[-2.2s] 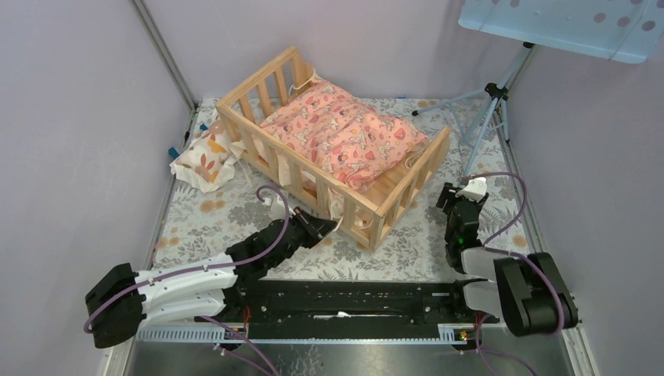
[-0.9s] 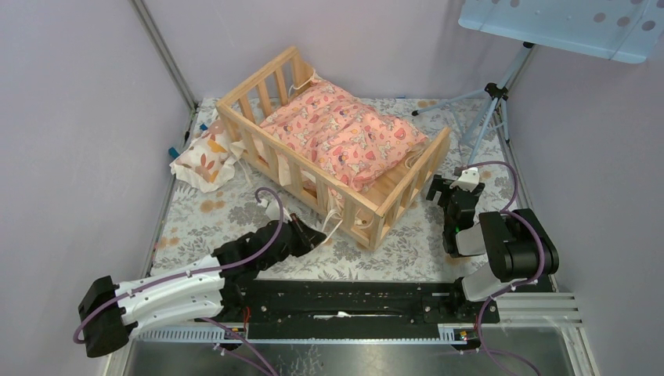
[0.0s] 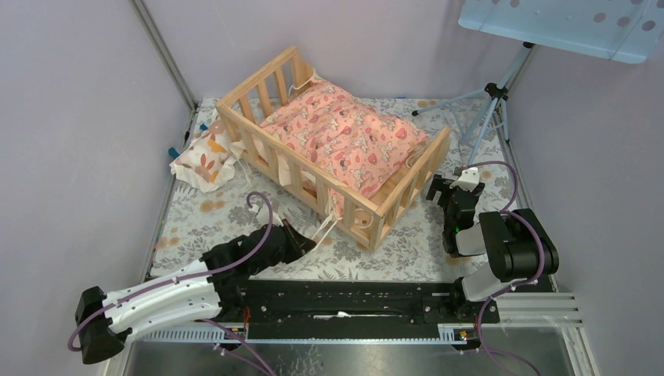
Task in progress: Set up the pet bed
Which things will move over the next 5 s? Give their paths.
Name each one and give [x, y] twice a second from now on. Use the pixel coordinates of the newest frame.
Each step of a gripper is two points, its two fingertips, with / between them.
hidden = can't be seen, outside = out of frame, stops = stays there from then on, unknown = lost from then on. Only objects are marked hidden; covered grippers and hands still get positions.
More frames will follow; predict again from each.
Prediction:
robot's left gripper: [314, 243]/[315, 243] [315, 245]/[315, 245] [317, 255]/[319, 253] [307, 272]/[315, 267] [300, 166]/[324, 164] [345, 133]/[366, 141] [350, 146]/[368, 156] [362, 155]/[379, 167] [351, 164]/[370, 181] [340, 171]/[348, 177] [333, 167]/[335, 168]
robot's right gripper: [437, 180]/[465, 185] [437, 180]/[465, 185] [437, 181]/[465, 186] [437, 180]/[465, 185] [458, 158]/[485, 171] [447, 147]/[475, 162] [466, 137]/[494, 158] [464, 134]/[495, 151] [475, 132]/[508, 150] [464, 118]/[499, 129] [392, 114]/[418, 111]

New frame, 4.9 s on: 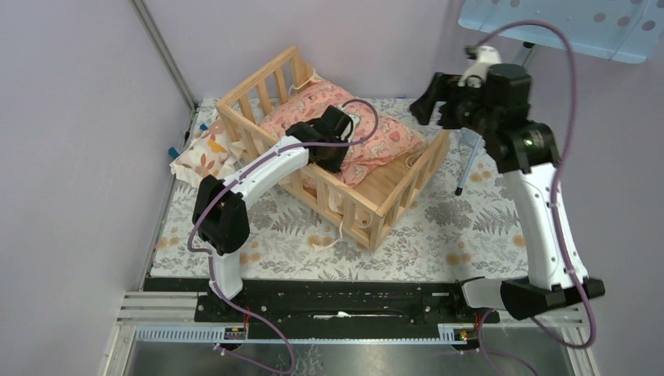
robot's left gripper: [335, 168]/[337, 169] [333, 163]/[334, 163] [332, 158]/[332, 158] stops
robot's right gripper: [411, 107]/[438, 108] [362, 136]/[379, 129] [364, 167]/[381, 158] [354, 187]/[368, 177] [357, 209]/[370, 198] [360, 209]/[371, 199] [354, 211]/[365, 201] [340, 203]/[349, 197] [343, 198]/[343, 198] [353, 200]/[353, 200] [347, 194]/[347, 194]

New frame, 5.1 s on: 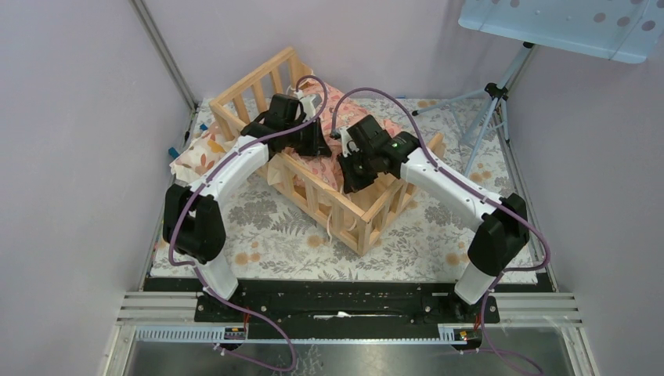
robot's left gripper: [329, 153]/[330, 153] [330, 152]/[331, 152] [332, 157]/[334, 157] [328, 158]/[335, 159] [330, 147]/[337, 153] [338, 143]/[343, 159] [345, 157]/[346, 173] [346, 170]/[346, 183] [331, 150]/[332, 166] [343, 149]/[342, 168] [354, 165]/[352, 182]
robot's right gripper: [346, 191]/[346, 191] [347, 194]/[347, 194] [350, 185]/[350, 185] [348, 181]/[348, 181] [349, 172]/[349, 172] [350, 172]/[350, 172] [350, 170]/[350, 170] [350, 170]/[350, 170] [355, 170]/[355, 170] stops

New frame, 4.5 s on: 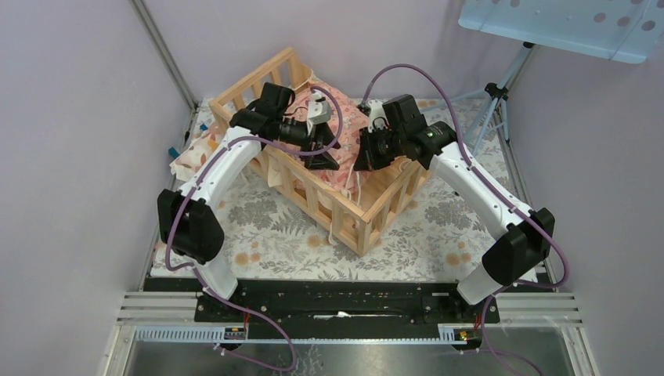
robot's left gripper: [342, 148]/[340, 167] [354, 165]/[352, 182] [355, 172]/[354, 185] [354, 179]/[354, 179] [352, 179]/[352, 180] [344, 166]/[344, 166] [344, 166]/[344, 166] [342, 167]/[342, 168] [340, 167]/[342, 172] [330, 144]/[340, 164] [305, 135]/[325, 152]
robot's right gripper: [355, 168]/[355, 168] [355, 164]/[355, 164] [355, 165]/[355, 165] [356, 166]/[356, 166] [354, 174]/[367, 169] [353, 172]/[363, 167] [348, 170]/[357, 166] [353, 168]/[353, 168] [356, 180]/[356, 180] [344, 181]/[344, 181] [347, 190]/[347, 190]

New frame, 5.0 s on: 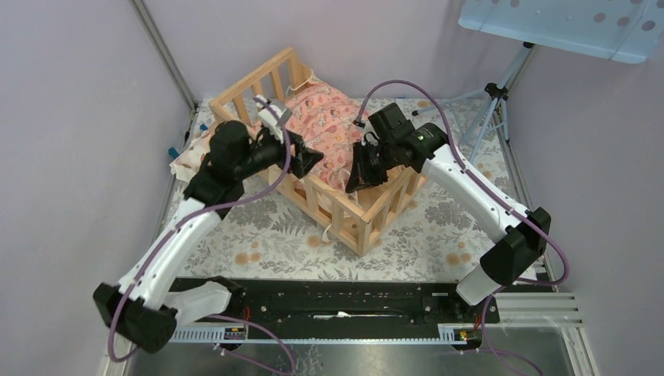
robot's left gripper: [303, 137]/[323, 154] [307, 185]/[325, 199] [320, 210]/[339, 226] [331, 220]/[355, 239] [335, 216]/[358, 227] [341, 218]/[356, 225] [358, 242]/[370, 254] [346, 240]/[361, 252] [347, 231]/[361, 241] [345, 224]/[360, 234] [347, 223]/[362, 233]
robot's right gripper: [348, 190]/[348, 190] [352, 192]/[352, 192] [352, 189]/[352, 189] [352, 198]/[352, 198] [350, 204]/[350, 204] [352, 211]/[352, 211] stops

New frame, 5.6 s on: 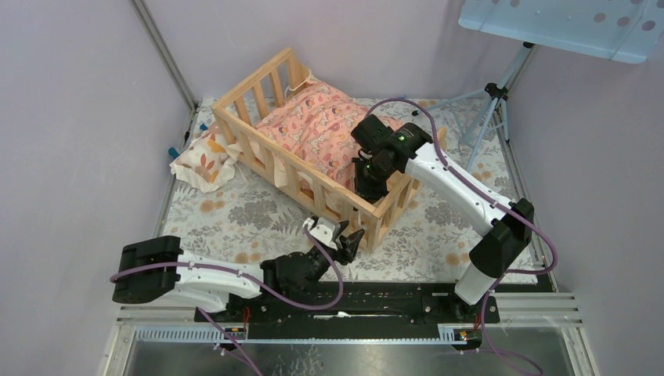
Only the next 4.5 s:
wooden slatted pet bed frame: [327, 153] [327, 153] [327, 153] [327, 153] [327, 153] [327, 153] [327, 153] [324, 150] [321, 143] [320, 136]
pink patterned cushion with white ties: [331, 135] [331, 135] [331, 135] [331, 135] [331, 135] [331, 135] [331, 135] [331, 135] [328, 129] [324, 123]
robot's left gripper: [351, 221]/[364, 229] [358, 221]/[369, 229] [360, 220]/[371, 226] [366, 223]/[366, 224] [360, 242]/[360, 243] [349, 260]/[349, 260] [339, 267]/[339, 268] [340, 266]/[341, 266] [359, 251]/[359, 251] [374, 250]/[374, 250]
robot's right gripper: [355, 209]/[355, 209] [354, 209]/[354, 209] [354, 209]/[354, 209] [353, 209]/[358, 210] [359, 180]/[377, 180] [395, 163]/[427, 169] [408, 163]/[437, 174] [417, 153]/[425, 156] [421, 135]/[429, 136] [414, 109]/[441, 115]

